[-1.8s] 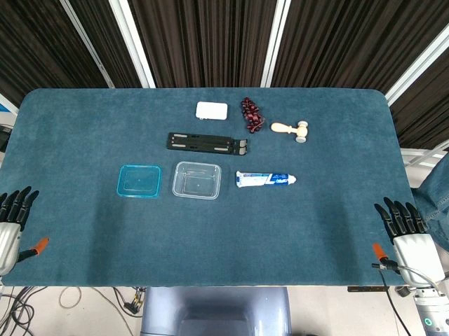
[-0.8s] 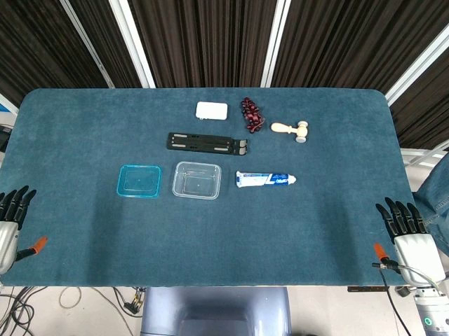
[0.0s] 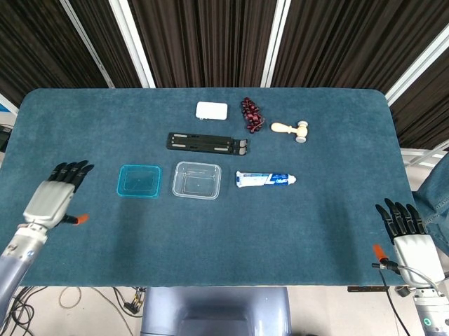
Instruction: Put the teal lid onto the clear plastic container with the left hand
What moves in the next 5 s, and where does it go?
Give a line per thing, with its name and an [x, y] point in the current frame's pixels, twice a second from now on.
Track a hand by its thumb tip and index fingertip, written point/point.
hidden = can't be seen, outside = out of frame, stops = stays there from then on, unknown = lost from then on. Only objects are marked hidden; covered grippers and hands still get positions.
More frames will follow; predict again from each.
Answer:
teal plastic lid: [139, 181] [139, 181] [139, 181] [139, 181] [139, 181] [140, 181] [140, 181] [140, 181] [138, 181] [132, 178] [135, 172]
left robot hand: [88, 216]/[93, 165] [114, 198]/[124, 151] [126, 199]/[137, 156] [135, 199]/[147, 157] [138, 200]/[151, 159] [140, 200]/[152, 160] [141, 200]/[152, 160] [141, 200]/[152, 159] [140, 200]/[151, 158] [133, 197]/[145, 156] [136, 192]/[149, 149]
right robot hand: [375, 245]/[376, 205] [377, 244]/[382, 204] [377, 244]/[382, 204] [378, 244]/[382, 204] [379, 244]/[383, 204] [379, 244]/[384, 204] [380, 244]/[385, 204] [381, 244]/[386, 204] [381, 243]/[387, 204] stops

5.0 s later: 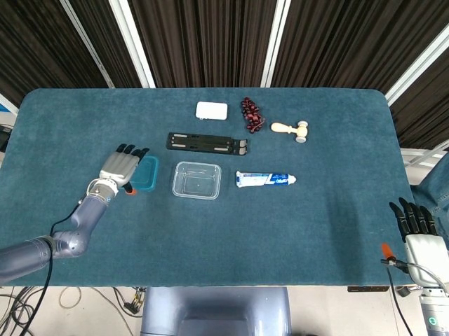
teal plastic lid: [135, 172] [163, 168] [184, 172] [193, 178] [196, 180] stops
left robot hand: [136, 192]/[149, 149] [162, 189]/[175, 145] [181, 193]/[197, 149] [189, 198]/[207, 154] [193, 199]/[210, 156] stops

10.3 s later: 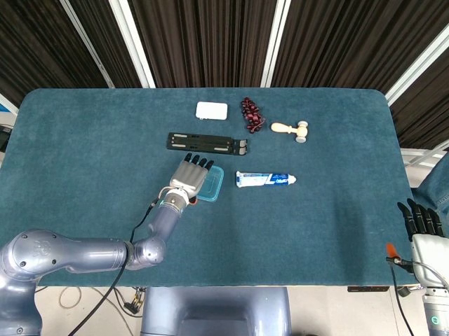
left robot hand: [196, 202]/[213, 161] [193, 202]/[211, 160] [191, 200]/[212, 160] [210, 189]/[220, 172] [217, 192]/[226, 176] [211, 192]/[219, 172] [212, 192]/[220, 175] [212, 192]/[221, 175] [211, 192]/[218, 175] stops

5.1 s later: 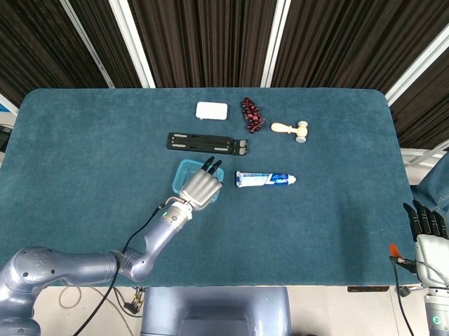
left robot hand: [211, 193]/[217, 178] [210, 192]/[216, 177] [201, 184]/[208, 170] [190, 185]/[199, 170] [186, 190]/[195, 174] [185, 191]/[195, 175] [187, 185]/[197, 171] [190, 175]/[198, 160] [188, 170]/[195, 156] stops

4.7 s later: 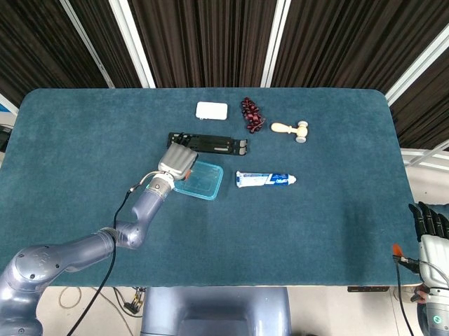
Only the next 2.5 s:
left robot hand: [190, 171]/[196, 158] [189, 168]/[195, 155] [188, 169]/[193, 155] [192, 168]/[199, 153] [150, 166]/[156, 136] [82, 208]/[77, 170]
right robot hand: [394, 244]/[409, 204] [394, 244]/[410, 204] [394, 244]/[410, 204] [394, 244]/[410, 204] [393, 243]/[406, 203] [391, 245]/[399, 204]

